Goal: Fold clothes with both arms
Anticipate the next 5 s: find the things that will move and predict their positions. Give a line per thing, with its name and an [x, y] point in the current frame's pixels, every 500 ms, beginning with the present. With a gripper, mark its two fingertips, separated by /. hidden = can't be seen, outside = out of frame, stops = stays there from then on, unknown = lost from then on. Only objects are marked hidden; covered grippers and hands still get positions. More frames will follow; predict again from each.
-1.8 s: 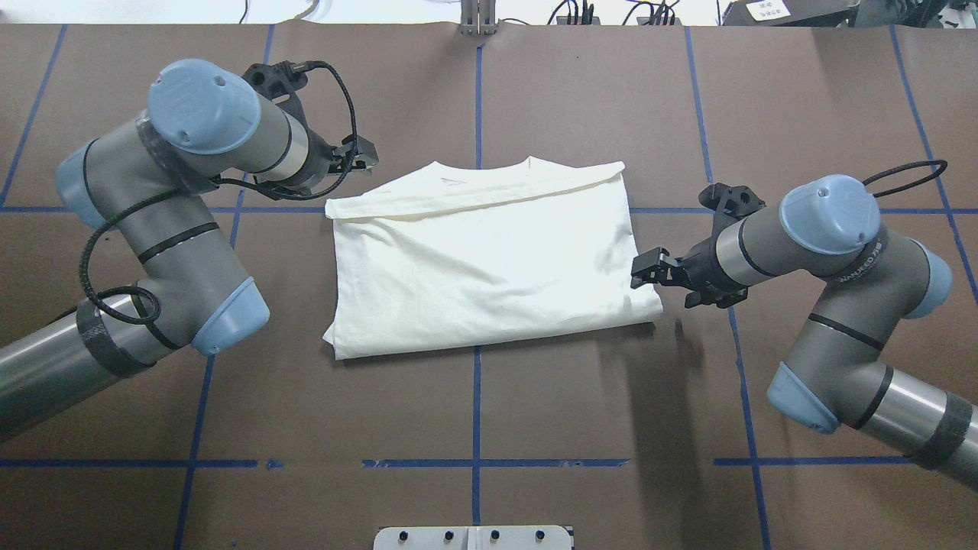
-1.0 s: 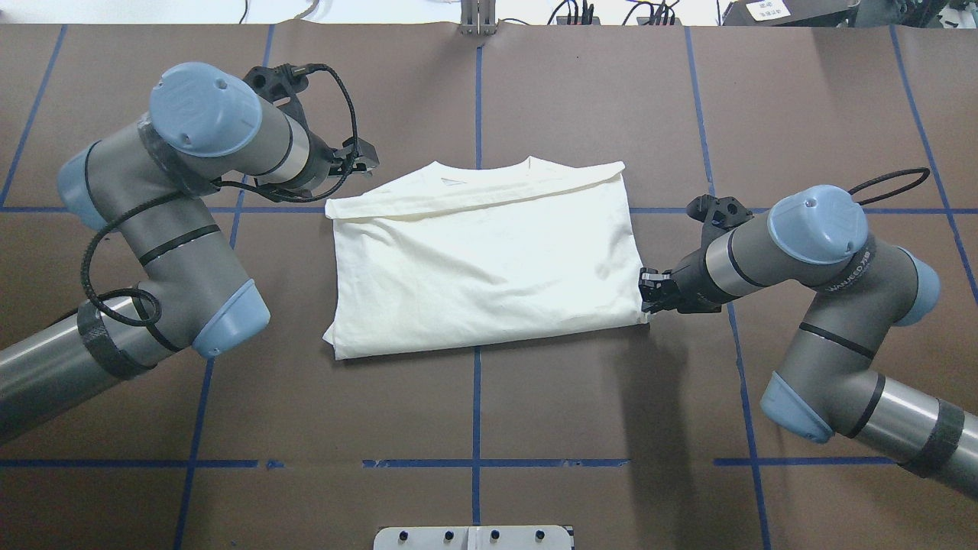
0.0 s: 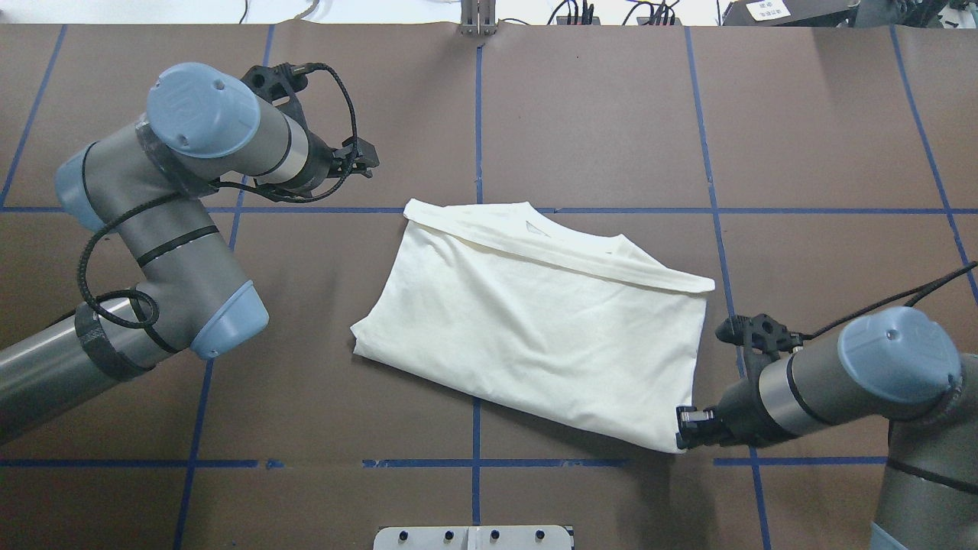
cream T-shirt: [539, 321] [585, 383] [589, 390] [588, 390] [588, 390] [588, 390] [588, 390] [565, 373] [530, 349] [498, 322] [478, 289]
robot's left gripper: [311, 190]/[366, 172] [313, 193]/[367, 175] [344, 235]/[398, 214] [389, 329]/[438, 303] [385, 364]/[430, 337] [378, 379]/[420, 353] [389, 376]/[411, 362] [397, 368]/[399, 367] [363, 290]/[364, 289] [353, 199]/[354, 199] [385, 147]/[387, 147]
robot's right gripper: [678, 437]/[679, 437] [700, 548]/[701, 548] [676, 499]/[716, 505] [679, 374]/[732, 392] [671, 332]/[722, 353] stops

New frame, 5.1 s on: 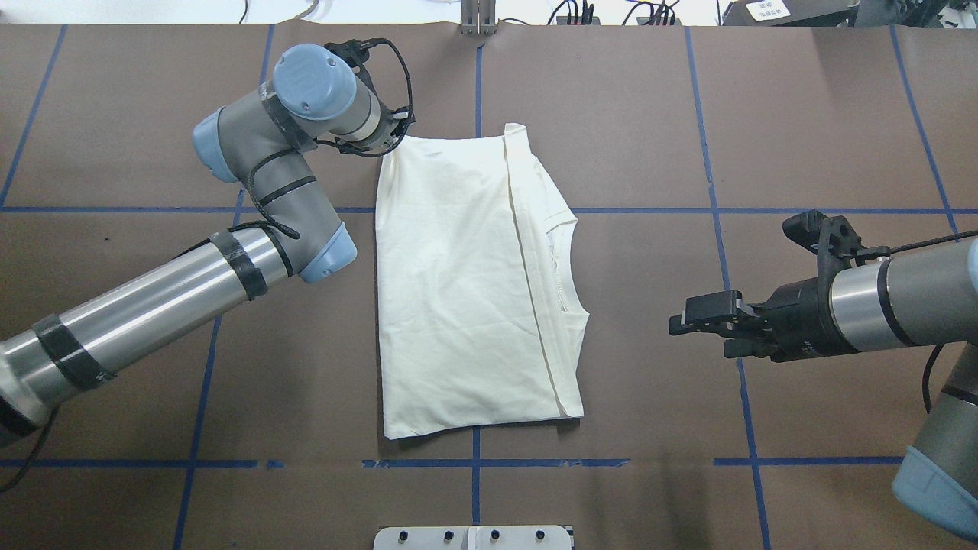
robot's left gripper: [390, 142]/[391, 142] [397, 132]/[399, 131] [390, 131]/[408, 124] [372, 131]/[419, 113] [350, 149]/[401, 133] [312, 198]/[372, 183] [314, 232]/[378, 218] [312, 234]/[376, 221] [313, 237]/[377, 223] stops
robot's right gripper: [671, 327]/[722, 349] [670, 328]/[721, 349] [670, 329]/[721, 349] [666, 325]/[717, 345] [626, 316]/[681, 333] [552, 336]/[614, 343] [527, 366]/[587, 364] [527, 369]/[585, 366] [537, 373]/[594, 369] stops

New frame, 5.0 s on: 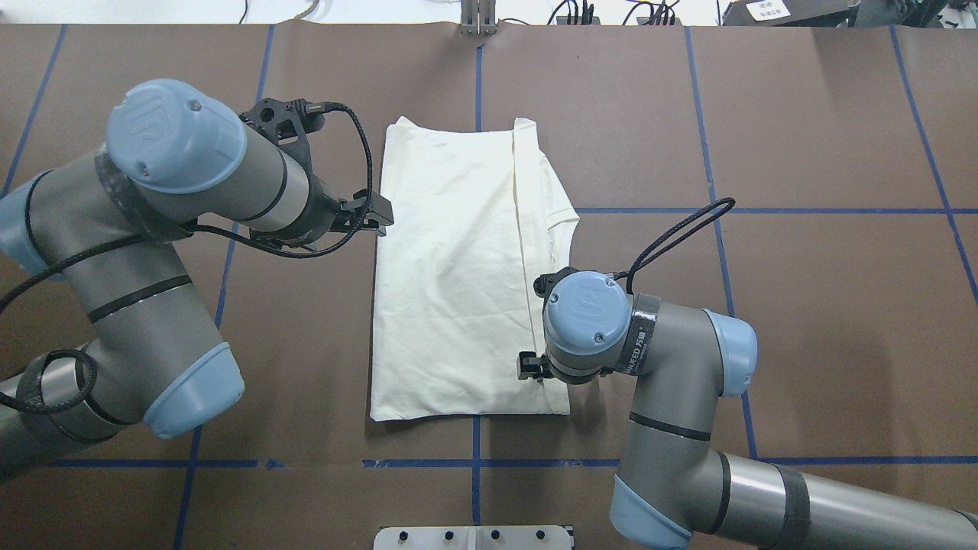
robot's left gripper: [316, 242]/[380, 229] [319, 246]/[382, 234] [324, 254]/[388, 242] [326, 256]/[389, 244] stops
robot's right gripper: [542, 376]/[599, 371] [550, 374]/[607, 369] [570, 361]/[627, 356] [590, 342]/[648, 337] [569, 312]/[628, 306] [539, 321]/[597, 313] [541, 337]/[597, 329] [546, 338]/[602, 330] [552, 340]/[608, 332] [557, 333]/[613, 326] [589, 315]/[646, 308]

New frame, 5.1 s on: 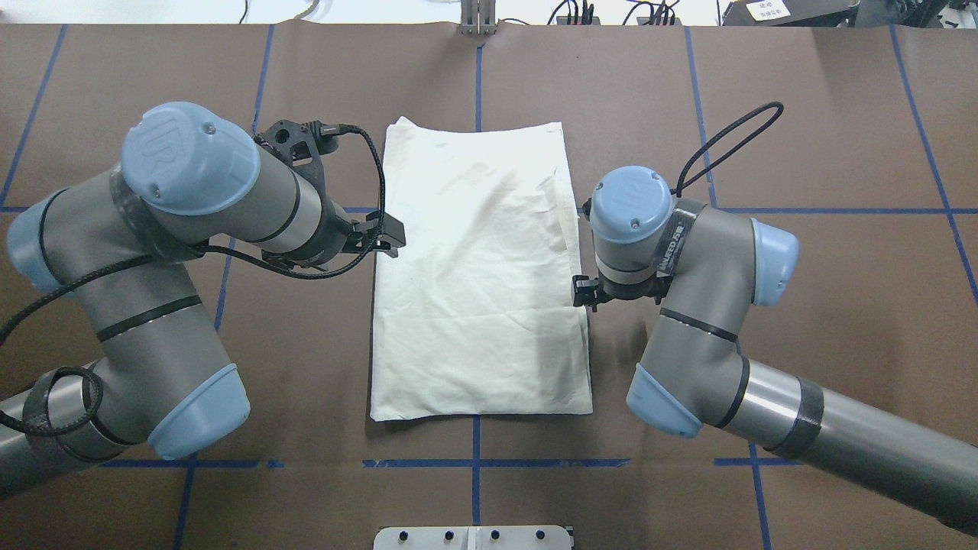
robot's left gripper: [328, 262]/[392, 250] [341, 283]/[404, 267] [354, 379]/[408, 352] [366, 437]/[414, 410] [363, 430]/[406, 406] [365, 423]/[400, 403] [369, 421]/[397, 405] [372, 418]/[395, 406] [379, 412]/[391, 406] [387, 410]/[388, 409] [388, 412]/[389, 412]
robot's right gripper: [596, 307]/[653, 300] [591, 276]/[653, 271] [569, 269]/[634, 268] [563, 270]/[628, 271] [563, 270]/[628, 271] [564, 271]/[629, 272] [565, 270]/[630, 271] [566, 270]/[630, 272] [566, 271]/[631, 272] [564, 272]/[629, 275] [533, 308]/[597, 323]

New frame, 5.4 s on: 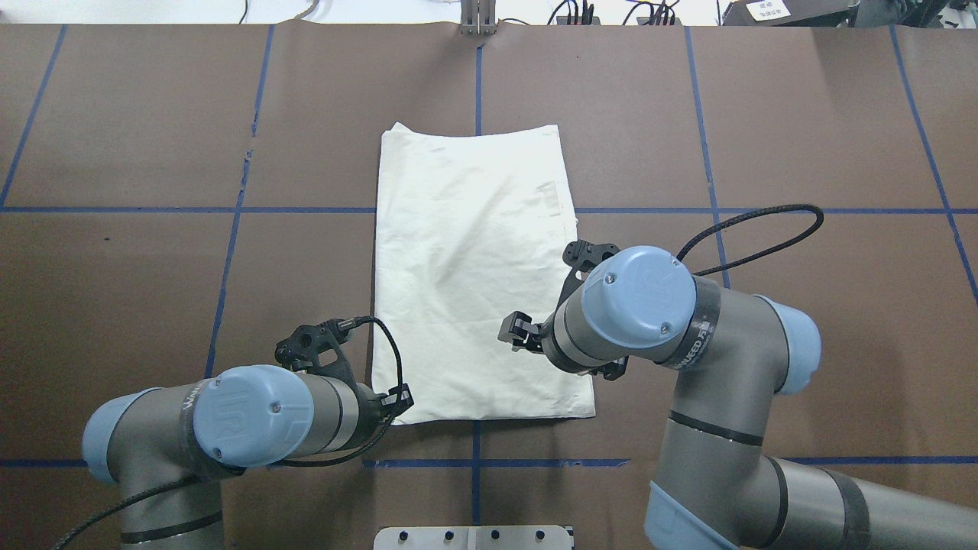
cream T-shirt: [480, 280] [480, 280] [480, 280] [480, 280] [480, 280] [480, 280] [479, 281] [480, 296] [485, 335] [488, 342] [493, 306]
robot's left gripper: [387, 413]/[389, 412] [388, 414]/[389, 413] [388, 414]/[390, 414] [389, 414]/[390, 413] [389, 413]/[390, 412] [389, 413]/[390, 412] [389, 413]/[391, 412] [393, 425]/[395, 424] [393, 479]/[395, 479] [402, 482]/[403, 482] [405, 332]/[406, 331]
robot's right gripper: [519, 346]/[579, 367] [518, 366]/[570, 397] [527, 379]/[577, 411] [531, 382]/[578, 413] [536, 386]/[570, 409] [540, 391]/[556, 402] [543, 392]/[545, 393] [542, 405]/[544, 407] [549, 475]/[552, 476] [551, 435]/[554, 437] [572, 342]/[575, 344]

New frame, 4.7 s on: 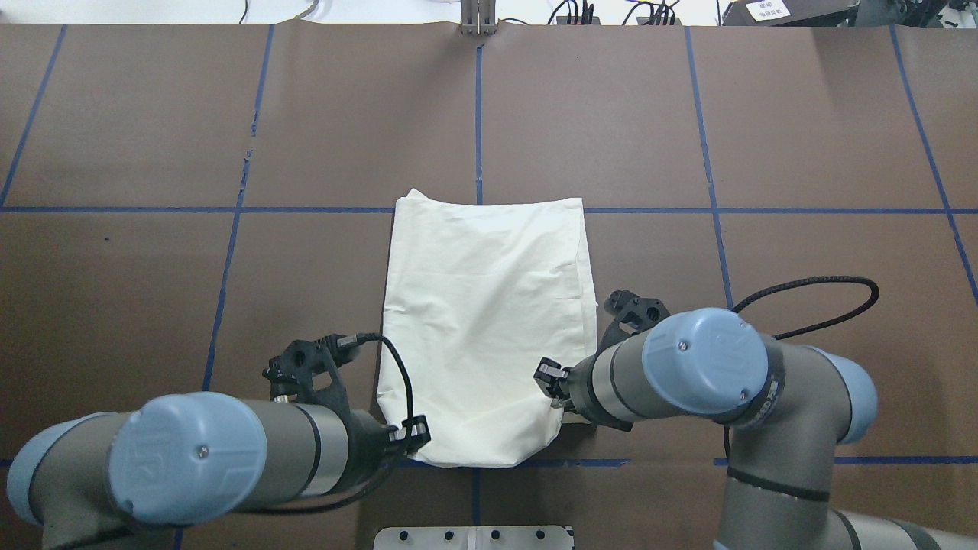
cream T-shirt: [489, 332] [495, 291] [498, 266] [503, 244] [493, 232] stops
robot's left gripper: [408, 441]/[410, 440] [407, 276]/[409, 276] [414, 217]/[415, 216] [412, 211]/[413, 211] [403, 204]/[404, 204] [363, 192]/[395, 182] [377, 211]/[427, 188] [419, 266]/[456, 244] [440, 270]/[440, 270] [438, 283]/[439, 283] [441, 307]/[441, 307]
robot's right gripper: [558, 401]/[561, 403] [570, 306]/[573, 307] [552, 235]/[555, 236] [547, 191]/[549, 193] [531, 165]/[540, 171] [522, 124]/[563, 151] [521, 114]/[569, 143] [566, 81]/[619, 102] [618, 62]/[672, 81] [632, 61]/[686, 80] [634, 60]/[688, 78]

